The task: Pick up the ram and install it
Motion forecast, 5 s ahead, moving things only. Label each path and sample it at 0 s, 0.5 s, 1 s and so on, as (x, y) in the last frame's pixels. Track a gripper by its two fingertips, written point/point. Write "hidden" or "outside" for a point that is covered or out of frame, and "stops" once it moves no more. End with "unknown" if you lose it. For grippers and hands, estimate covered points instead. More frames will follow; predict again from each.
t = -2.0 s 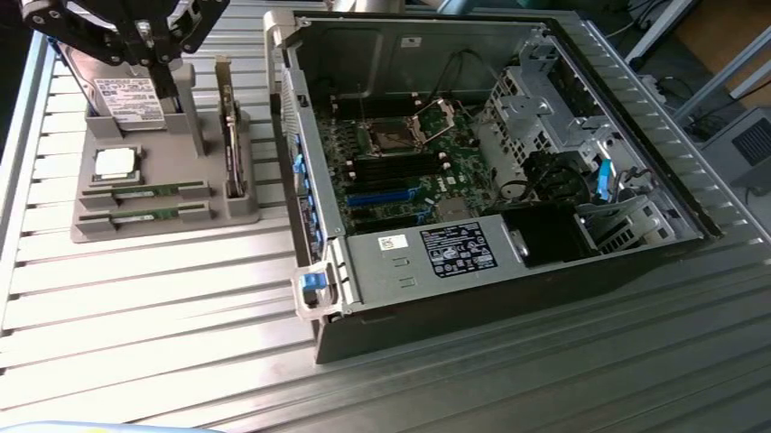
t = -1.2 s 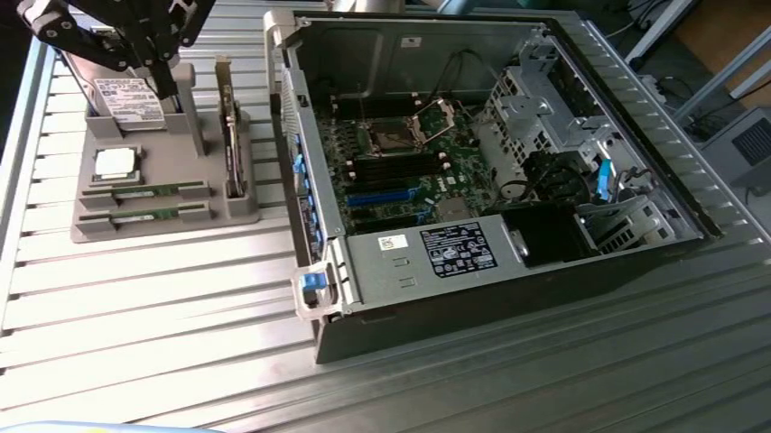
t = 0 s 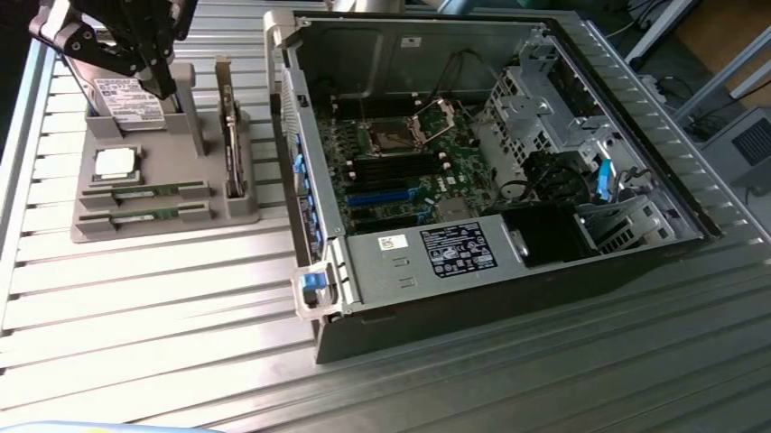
black robot gripper: (161, 97)/(169, 93) (160, 97)/(167, 93) (158, 97)/(165, 93) (157, 97)/(162, 93) (154, 97)/(158, 93) (153, 98)/(155, 93) (154, 102)/(154, 90) (154, 111)/(153, 83) (153, 113)/(152, 84) (148, 119)/(148, 90) (141, 124)/(141, 95)

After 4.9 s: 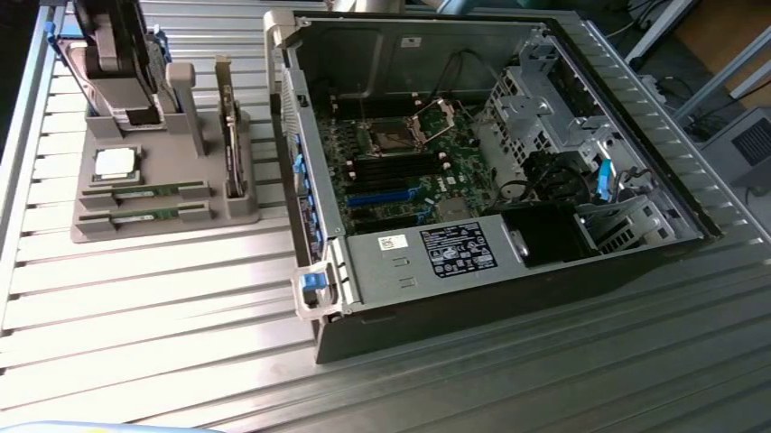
black robot gripper: (143, 123)/(143, 94) (133, 129)/(134, 100) (124, 132)/(125, 105) (125, 137)/(126, 111) (128, 144)/(128, 117) (131, 150)/(131, 124) (134, 157)/(134, 131) (137, 163)/(137, 138) (139, 168)/(139, 144) (141, 174)/(140, 150) (143, 182)/(142, 158)

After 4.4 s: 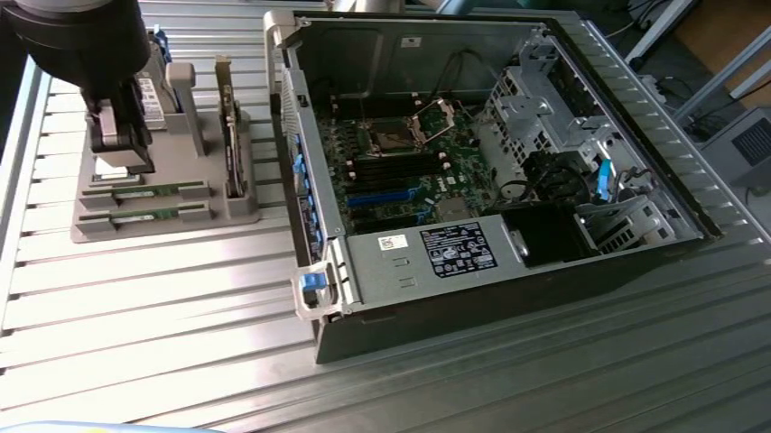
black robot gripper: (141, 172)/(140, 148) (143, 180)/(141, 156) (144, 188)/(143, 164) (146, 196)/(145, 172) (147, 203)/(146, 179) (147, 208)/(146, 184) (148, 212)/(146, 189) (149, 214)/(148, 192) (151, 219)/(150, 198) stops

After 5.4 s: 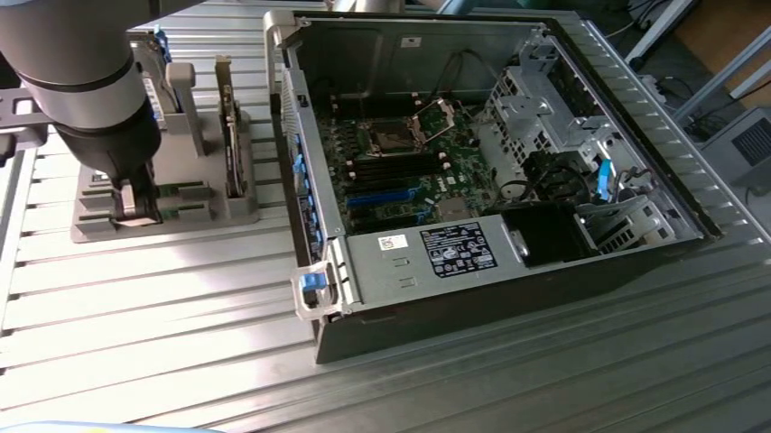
green RAM stick: (145, 215) (145, 215) (145, 215) (145, 214) (145, 213) (142, 211) (138, 206) (134, 201) (130, 195) (125, 188) (121, 181)
black robot gripper: (151, 224)/(149, 203) (150, 222)/(149, 206) (149, 219)/(149, 209) (149, 215)/(149, 210) (148, 214)/(148, 210) (146, 212)/(146, 207) (143, 207)/(143, 202) (140, 202)/(140, 197) (136, 196)/(136, 191) (133, 188)/(133, 183) (129, 181)/(129, 176)

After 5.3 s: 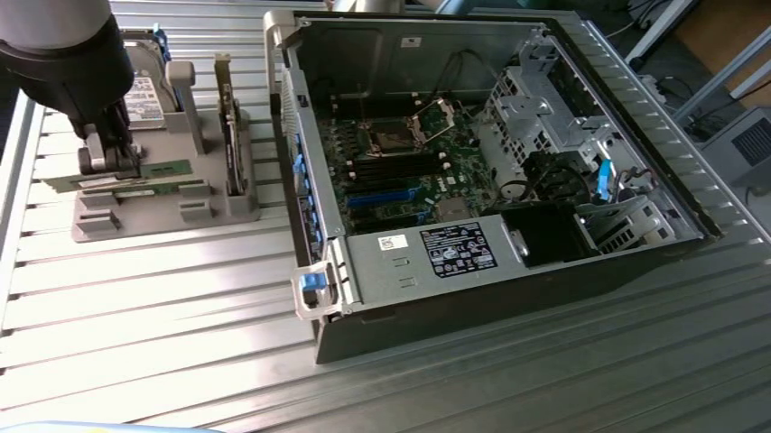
green RAM stick: (118, 177) (112, 166) (105, 155) (99, 144) (87, 128) (81, 118) (77, 111) (78, 106) (93, 105) (109, 105) (124, 105)
black robot gripper: (127, 177)/(127, 172) (121, 166)/(121, 161) (115, 156)/(115, 151) (110, 145)/(110, 140) (100, 129)/(100, 124) (94, 118)/(94, 113) (90, 111)/(90, 106) (90, 106)/(90, 101) (105, 106)/(105, 101) (121, 106)/(121, 101) (136, 106)/(136, 101)

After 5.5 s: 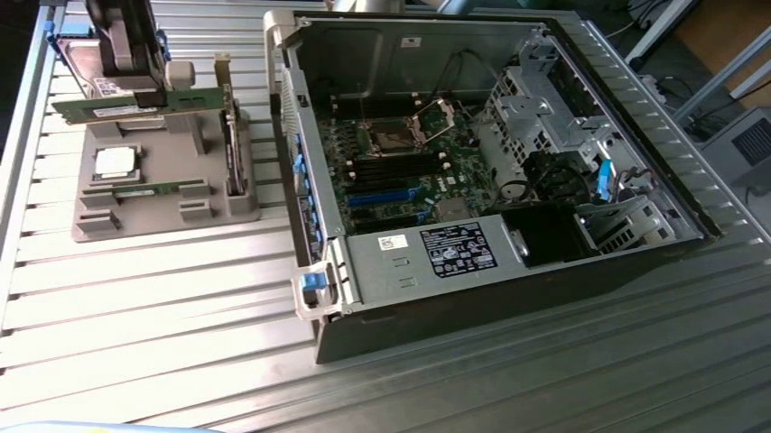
green RAM stick: (140, 105) (155, 105) (170, 105) (185, 105) (201, 105) (221, 105) (243, 105) (265, 105) (288, 104) (310, 104) (324, 103)
black robot gripper: (152, 106)/(152, 101) (167, 106)/(167, 101) (182, 106)/(182, 101) (197, 107)/(197, 101) (213, 107)/(213, 101) (233, 107)/(233, 101) (255, 106)/(254, 100) (277, 106)/(276, 100) (300, 105)/(298, 99) (322, 105)/(320, 99) (336, 105)/(334, 99)

